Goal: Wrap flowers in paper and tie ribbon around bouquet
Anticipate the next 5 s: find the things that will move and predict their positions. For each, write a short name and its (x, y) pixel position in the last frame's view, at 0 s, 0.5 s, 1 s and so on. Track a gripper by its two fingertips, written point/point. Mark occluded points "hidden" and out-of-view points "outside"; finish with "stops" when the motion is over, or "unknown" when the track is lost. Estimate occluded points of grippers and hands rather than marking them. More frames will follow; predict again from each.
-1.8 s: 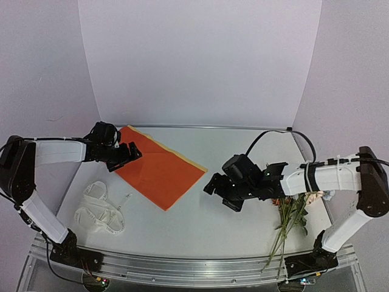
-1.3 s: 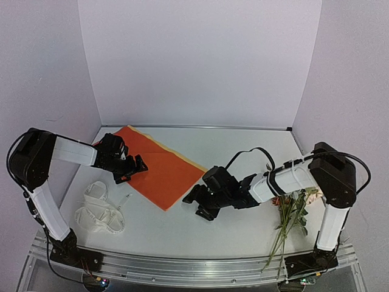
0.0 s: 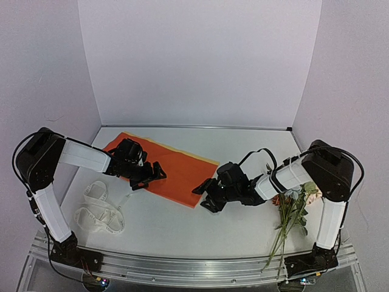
left gripper: (148, 186)/(167, 176) (149, 186)/(167, 176) (149, 185)/(167, 176) (149, 185)/(167, 176) (150, 185)/(167, 175) (150, 184)/(168, 175) (151, 183)/(168, 174) (151, 183)/(169, 174) (151, 183)/(169, 174) (151, 182)/(168, 172) (147, 171)/(163, 158)
right gripper: (192, 192)/(201, 204) (189, 190)/(197, 204) (190, 190)/(197, 204) (190, 190)/(196, 204) (190, 191)/(196, 204) (189, 191)/(195, 203) (191, 190)/(196, 202) (192, 188)/(197, 201) (192, 187)/(198, 200) (191, 185)/(198, 198) (186, 185)/(190, 193)

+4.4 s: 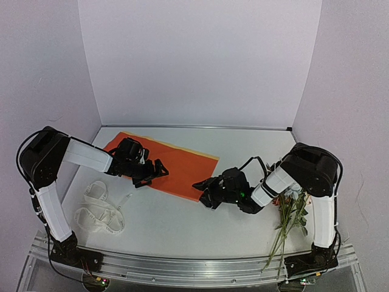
orange and yellow wrapping paper: (162, 165) (161, 168) (159, 171) (154, 183) (154, 186) (154, 187) (154, 186) (153, 186) (145, 184) (148, 198) (148, 201)
left gripper: (151, 183)/(169, 173) (148, 172)/(163, 160) (144, 161)/(158, 146) (137, 158)/(152, 141) (146, 163)/(163, 149) (148, 164)/(164, 153) (145, 160)/(156, 153) (142, 156)/(147, 153) (122, 161)/(124, 159) (104, 190)/(106, 188) (100, 199)/(102, 196)
right gripper: (192, 186)/(199, 199) (186, 185)/(191, 194) (181, 184)/(183, 189) (165, 213)/(168, 215) (159, 221)/(162, 223) (157, 223)/(160, 225) (158, 221)/(160, 223) (159, 218)/(161, 222) (170, 182)/(158, 217) (185, 194)/(200, 193) (193, 205)/(213, 199)

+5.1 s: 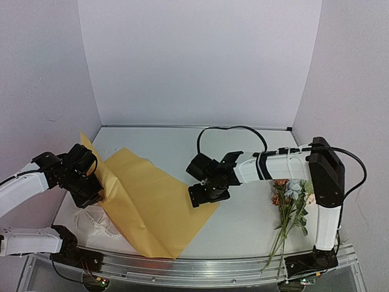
orange and yellow wrapping paper: (148, 201) (147, 201) (148, 201) (154, 198) (167, 189) (181, 179) (191, 173) (197, 171) (202, 169) stops
white printed ribbon: (98, 215) (98, 215) (98, 215) (98, 216) (98, 216) (97, 217) (97, 218) (97, 221) stops
left gripper: (100, 200)/(102, 197) (100, 201)/(102, 198) (100, 201)/(102, 199) (104, 200)/(106, 198) (114, 198)/(116, 195) (124, 195)/(126, 193) (140, 196)/(143, 193) (165, 199)/(167, 196) (187, 202)/(190, 199) stops
right gripper: (194, 207)/(214, 202) (195, 211)/(214, 206) (198, 211)/(214, 208) (206, 205)/(218, 204) (220, 197)/(229, 197) (234, 189)/(239, 190) (239, 176)/(245, 178) (233, 156)/(245, 158) (230, 138)/(248, 141) (255, 177)/(270, 191) (250, 192)/(259, 211)

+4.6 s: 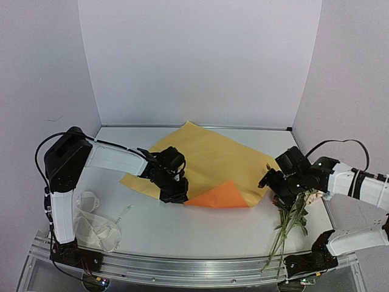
orange and yellow wrapping paper: (202, 169) (202, 168) (192, 167) (189, 168) (191, 171) (191, 172) (191, 173) (190, 175) (192, 178) (193, 181) (193, 184)
left gripper: (185, 203)/(188, 200) (185, 201)/(188, 198) (170, 186)/(180, 183) (151, 174)/(166, 169) (129, 164)/(146, 158) (126, 169)/(139, 164) (127, 176)/(134, 172) (128, 182)/(129, 180) (129, 187)/(131, 184) (129, 187)/(133, 183) (129, 182)/(137, 176)
right gripper: (258, 187)/(273, 203) (247, 193)/(255, 213) (244, 183)/(248, 192) (244, 173)/(246, 176) (247, 163)/(250, 166) (246, 156)/(252, 157) (244, 149)/(255, 148) (242, 144)/(257, 141) (215, 164)/(222, 163) (200, 179)/(204, 179) (196, 192)/(200, 193)

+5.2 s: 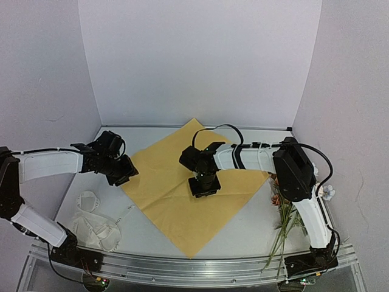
orange and yellow wrapping paper: (193, 185) (193, 185) (192, 184) (192, 184) (192, 184) (192, 184) (192, 185) (190, 187) (186, 191) stops
bunch of artificial flowers: (295, 200) (295, 200) (294, 199) (293, 199) (292, 198) (289, 187) (274, 148) (208, 120) (194, 127) (186, 144) (183, 145)
left gripper: (129, 181)/(139, 173) (149, 181)/(158, 175) (162, 180)/(170, 174) (162, 175)/(170, 169) (162, 169)/(170, 163) (175, 181)/(180, 178) (177, 197)/(181, 195) (175, 198)/(179, 196) (170, 201)/(174, 199) (169, 201)/(173, 199) (166, 201)/(170, 200)
right gripper: (194, 196)/(198, 197) (211, 183)/(225, 184) (230, 181)/(248, 182) (251, 201)/(263, 203) (272, 221)/(278, 225) (269, 210)/(273, 214) (260, 178)/(264, 181) (205, 147)/(210, 150) (190, 152)/(194, 155) (184, 154)/(190, 158) (182, 157)/(194, 161)

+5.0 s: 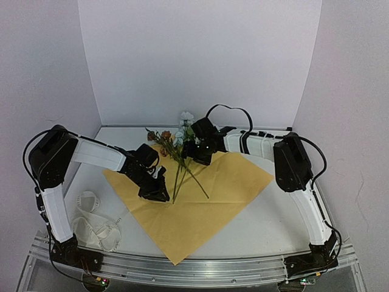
bunch of artificial flowers: (182, 145) (182, 145) (182, 145) (183, 145) (185, 144) (189, 143) (191, 143) (190, 143) (189, 144) stops
left gripper: (166, 201)/(170, 200) (169, 194)/(175, 191) (173, 189)/(181, 188) (175, 189)/(183, 187) (178, 190)/(182, 188) (180, 190)/(184, 189) (182, 191)/(186, 189) stops
right gripper: (182, 157)/(194, 161) (188, 172)/(197, 172) (192, 179)/(200, 178) (193, 186)/(201, 185) (193, 189)/(201, 190) (188, 185)/(195, 187) (191, 185)/(197, 187) (188, 182)/(194, 186) (186, 185)/(191, 188) (186, 189)/(190, 192) (185, 192)/(190, 195)

